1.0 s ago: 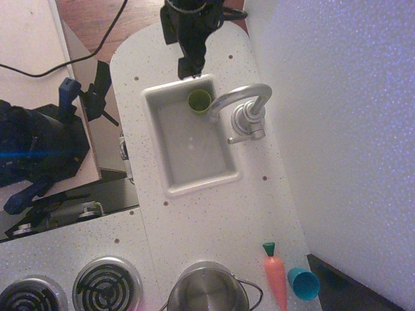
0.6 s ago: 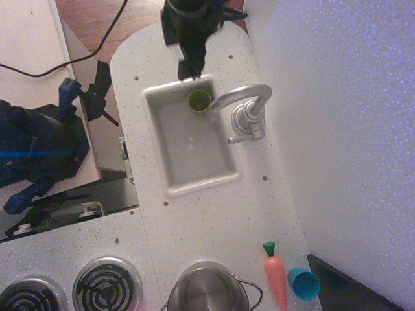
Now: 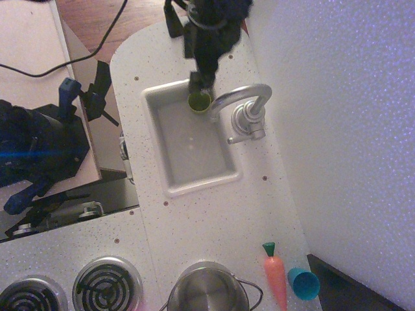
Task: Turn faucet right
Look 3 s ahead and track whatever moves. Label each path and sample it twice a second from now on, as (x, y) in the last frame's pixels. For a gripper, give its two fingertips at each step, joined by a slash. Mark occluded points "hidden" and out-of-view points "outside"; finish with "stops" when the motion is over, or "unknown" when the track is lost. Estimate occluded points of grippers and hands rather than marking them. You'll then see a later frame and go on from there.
silver faucet: (244, 110) (244, 110) (244, 110) (244, 110) (250, 118) stops
black robot gripper: (193, 93)/(205, 93) (197, 94)/(208, 94) (198, 84)/(209, 84) (205, 90)/(214, 91) (222, 124)/(232, 125) (221, 119)/(232, 118) (220, 113)/(231, 111)

